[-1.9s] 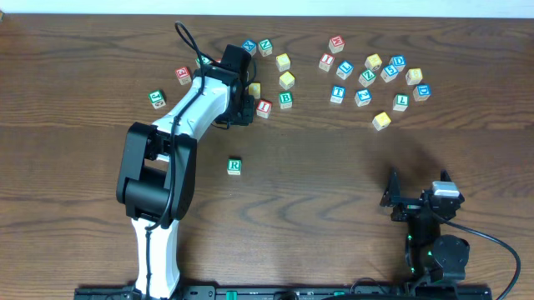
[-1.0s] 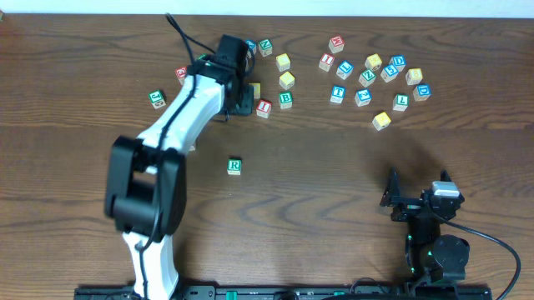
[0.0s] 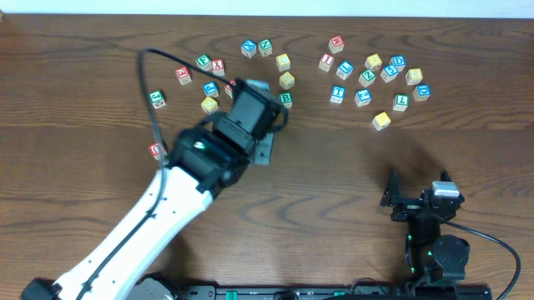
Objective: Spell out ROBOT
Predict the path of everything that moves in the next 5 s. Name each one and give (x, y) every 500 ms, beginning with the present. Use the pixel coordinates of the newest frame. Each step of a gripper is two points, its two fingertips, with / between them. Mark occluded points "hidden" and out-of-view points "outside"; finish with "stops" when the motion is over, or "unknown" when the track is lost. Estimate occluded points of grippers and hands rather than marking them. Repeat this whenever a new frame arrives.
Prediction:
robot's left gripper: (245, 129)/(257, 131) (247, 154)/(258, 156) (252, 169)/(263, 170) (249, 169)/(259, 171) (250, 169)/(260, 170) (250, 173)/(260, 174) (251, 170)/(261, 171) stops

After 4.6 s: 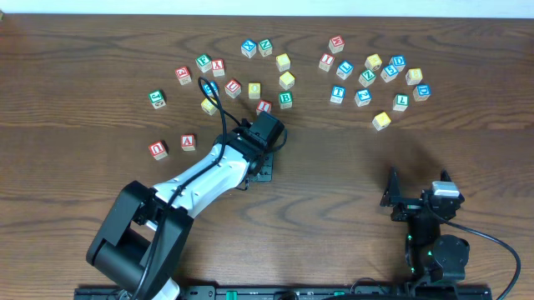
robot's left gripper: (248, 169)/(257, 170) (247, 169)/(257, 170) (247, 170)/(257, 171) (246, 170)/(258, 171) (246, 170)/(258, 171) (245, 169)/(259, 171) (245, 169)/(259, 171) (245, 169)/(259, 170) (245, 168)/(259, 170) (246, 150)/(261, 152) (228, 98)/(247, 100)

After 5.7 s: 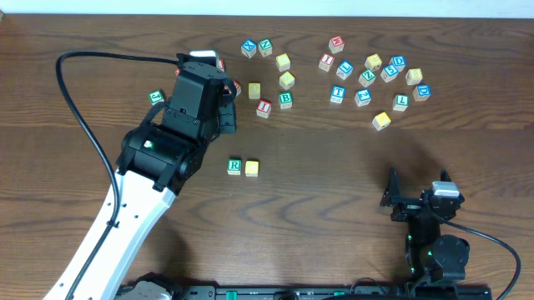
robot's left gripper: (205, 96)/(224, 96) (186, 94)/(205, 94) (177, 96)/(195, 95) (168, 96)/(188, 95) (169, 96)/(189, 96) (163, 96)/(186, 96) (154, 98)/(178, 98) (156, 103)/(182, 103) stops
robot's right gripper: (393, 169)/(439, 171) (394, 168)/(439, 170) (392, 164)/(437, 163) (402, 107)/(456, 100) (347, 45)/(391, 33) (305, 64)/(341, 48) (277, 75)/(311, 57) (274, 94)/(307, 80) (277, 72)/(312, 59) (275, 85)/(307, 74) (265, 91)/(295, 80)

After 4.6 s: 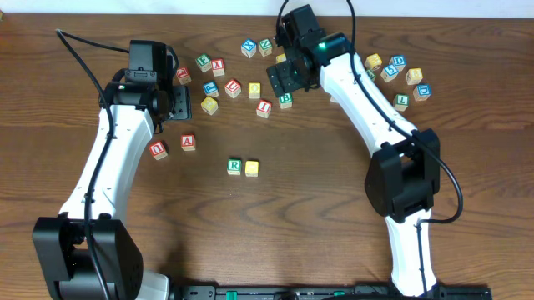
robot's right gripper: (274, 85)/(306, 74) (264, 92)/(293, 81) (264, 92)/(293, 81) (267, 90)/(296, 80) (275, 99)/(302, 90) (275, 107)/(302, 98) (274, 102)/(300, 93) (280, 99)/(305, 91) (275, 100)/(300, 92) (276, 100)/(299, 92) (274, 102)/(295, 95)

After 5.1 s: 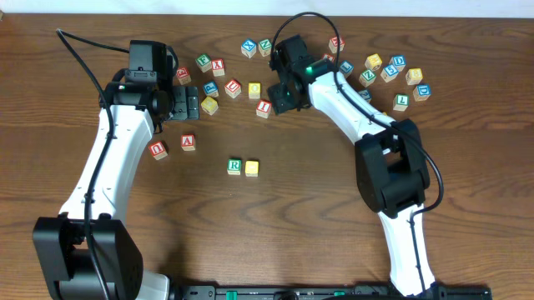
robot's right gripper: (273, 104)/(293, 97) (273, 104)/(289, 99) (280, 101)/(293, 97) (282, 101)/(291, 98) (284, 101)/(290, 99) (285, 102)/(291, 101) (284, 96)/(290, 94) (284, 93)/(291, 91) (281, 144)/(288, 141) (270, 155)/(277, 153) (276, 152)/(284, 151)

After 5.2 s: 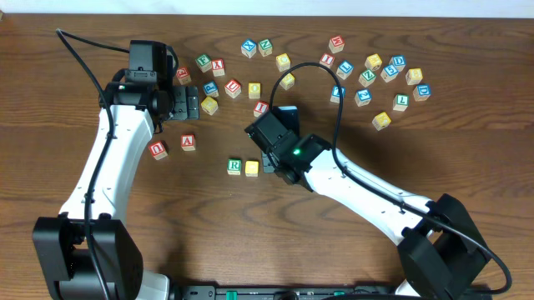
robot's right gripper: (278, 151)/(285, 151) (285, 160)/(292, 160) (281, 163)/(288, 163) (276, 163)/(283, 162) (269, 170)/(276, 169) (271, 173)/(278, 172) (268, 173)/(276, 172) (268, 171)/(276, 170) (268, 169)/(276, 168) (267, 169)/(275, 168) (263, 170)/(279, 168)

